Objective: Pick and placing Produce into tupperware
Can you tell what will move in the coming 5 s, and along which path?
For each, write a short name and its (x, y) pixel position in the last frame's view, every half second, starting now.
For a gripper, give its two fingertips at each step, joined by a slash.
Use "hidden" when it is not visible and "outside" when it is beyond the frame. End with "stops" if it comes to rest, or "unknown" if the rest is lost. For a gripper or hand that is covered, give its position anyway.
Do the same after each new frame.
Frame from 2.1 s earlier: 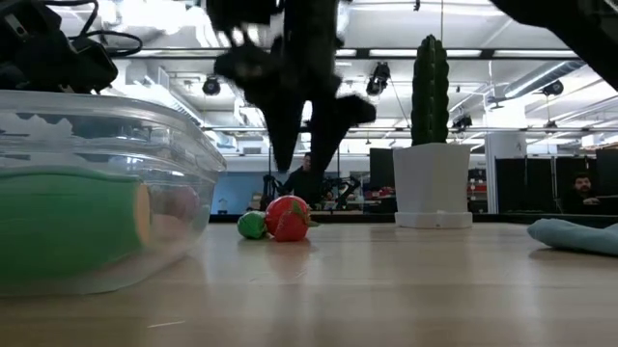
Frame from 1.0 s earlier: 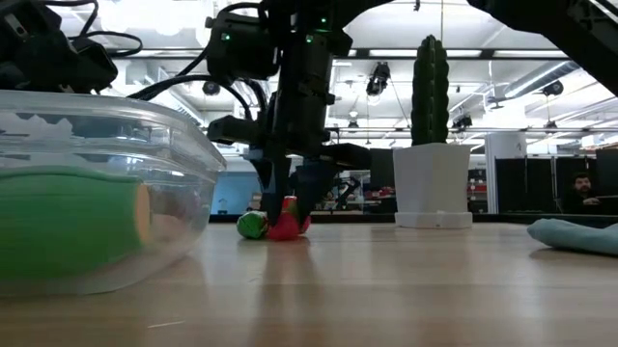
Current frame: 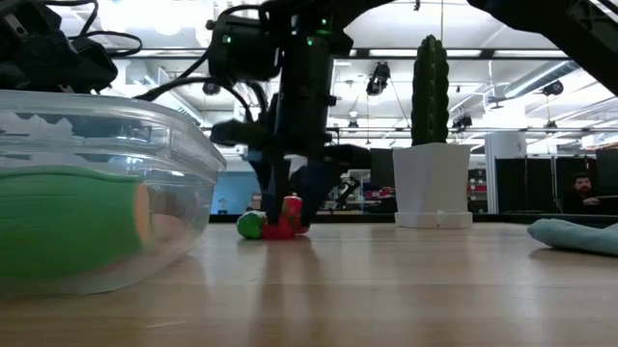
red toy strawberry: (278, 227) (278, 226) (278, 226) (279, 226) (282, 226) (286, 226) (289, 226) (292, 226) (291, 225) (287, 225) (282, 193)
robot's right gripper: (275, 226)/(303, 226) (287, 201)/(312, 202) (296, 172)/(287, 172) (269, 187)/(260, 183) (276, 208)/(263, 200) (283, 230)/(270, 220) (299, 232)/(288, 223) (302, 234)/(293, 225) (297, 233)/(292, 226) (289, 230)/(288, 224) (295, 216)/(295, 212)

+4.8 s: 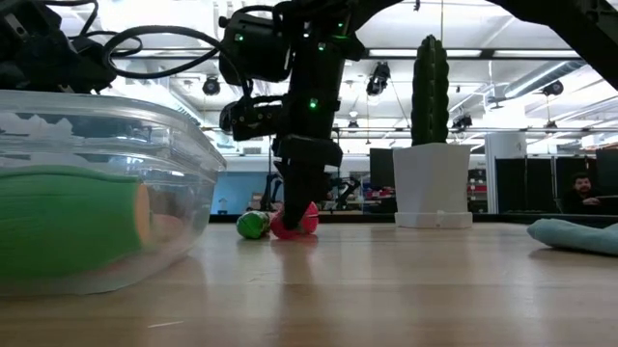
red toy strawberry: (287, 226) (275, 145) (124, 23) hidden hidden hidden hidden hidden hidden hidden hidden
red toy tomato: (298, 216) (298, 216) (298, 216) (298, 216) (298, 216) (298, 216) (298, 216) (298, 216) (298, 216) (298, 217) (284, 186)
robot's right gripper: (290, 228)/(289, 223) (282, 147)/(283, 153) (121, 8)/(142, 45) (76, 100)/(109, 136) (92, 35)/(141, 93) (304, 150)/(313, 150) (300, 168)/(303, 164) (297, 192)/(301, 188) (291, 209)/(298, 203) (292, 231)/(299, 223) (294, 231)/(301, 222)

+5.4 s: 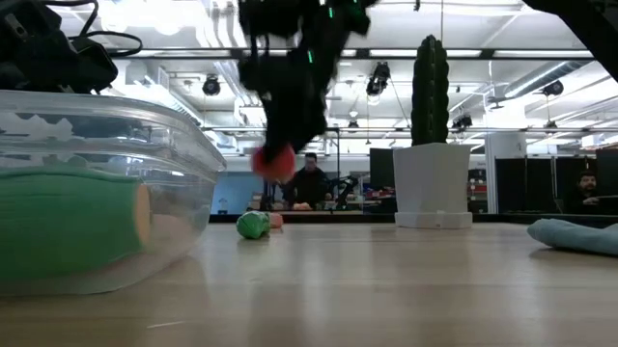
red toy tomato: (273, 162) (182, 124) (90, 86) (10, 111) hidden hidden hidden hidden hidden hidden hidden
small green toy vegetable: (253, 225) (253, 225) (253, 225) (253, 225) (253, 225) (253, 225) (253, 225) (259, 225) (264, 224) (267, 221) (244, 152)
robot's right gripper: (268, 173)/(279, 177) (152, 52)/(179, 104) outside/(40, 122) outside/(9, 114) (134, 72)/(181, 106) (236, 168)/(279, 178) (235, 203)/(281, 208) (236, 216)/(274, 221) (248, 229)/(281, 231) (253, 226)/(273, 228) (222, 161)/(246, 174)

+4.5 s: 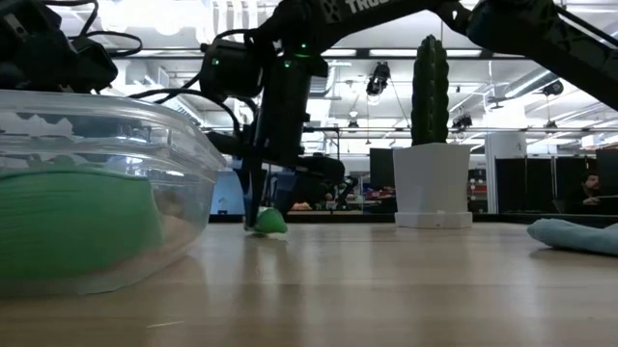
small green toy vegetable: (267, 221) (244, 152) (129, 83) (71, 71) hidden hidden hidden hidden hidden hidden hidden
small dark red toy fruit: hidden (261, 223) (261, 223) (261, 223) (261, 223) (261, 223) (261, 223) (261, 223) (261, 223) (261, 223) (232, 208)
robot's right gripper: (253, 226)/(273, 228) (222, 161)/(246, 174) (100, 48)/(130, 87) (42, 58)/(81, 106) (39, 34)/(95, 114) (255, 161)/(285, 171) (252, 208)/(275, 209) (255, 214)/(266, 210) (260, 222)/(267, 219) (258, 228)/(266, 224) (262, 232)/(266, 230)

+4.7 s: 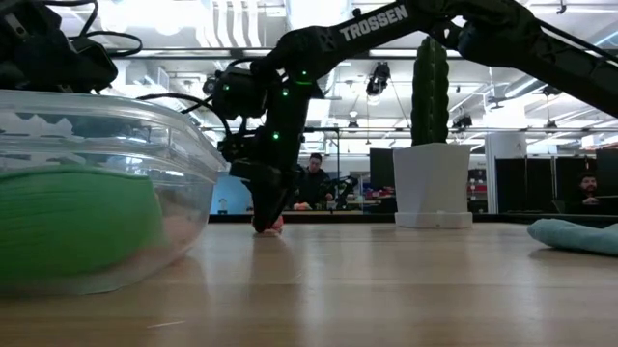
small dark red toy fruit: (261, 223) (212, 198) (164, 174) (116, 149) hidden hidden hidden hidden hidden hidden hidden
robot's right gripper: (261, 233)/(268, 229) (256, 223)/(260, 222) (195, 83)/(203, 100) (119, 123)/(143, 153) (219, 143)/(248, 156) (268, 190)/(289, 195) (265, 211)/(288, 213) (264, 214)/(285, 218) (265, 217)/(286, 220) (269, 218)/(283, 220) (268, 218)/(279, 220)

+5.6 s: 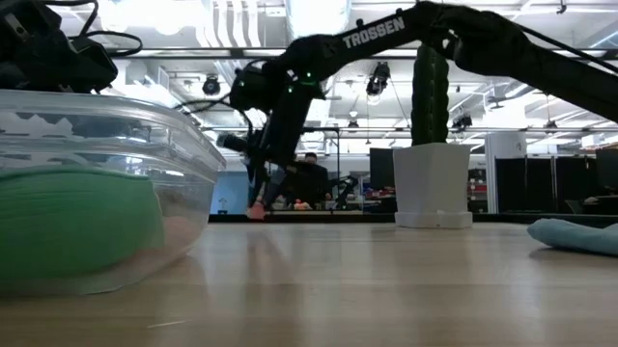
pink toy fruit: (256, 211) (191, 82) (164, 129) (172, 190) stops
robot's right gripper: (253, 209)/(263, 211) (196, 79)/(207, 95) (145, 87)/(164, 112) (125, 24)/(172, 90) outside outside outside outside outside/(471, 16) (540, 30)/(507, 66) (566, 139)/(548, 169)

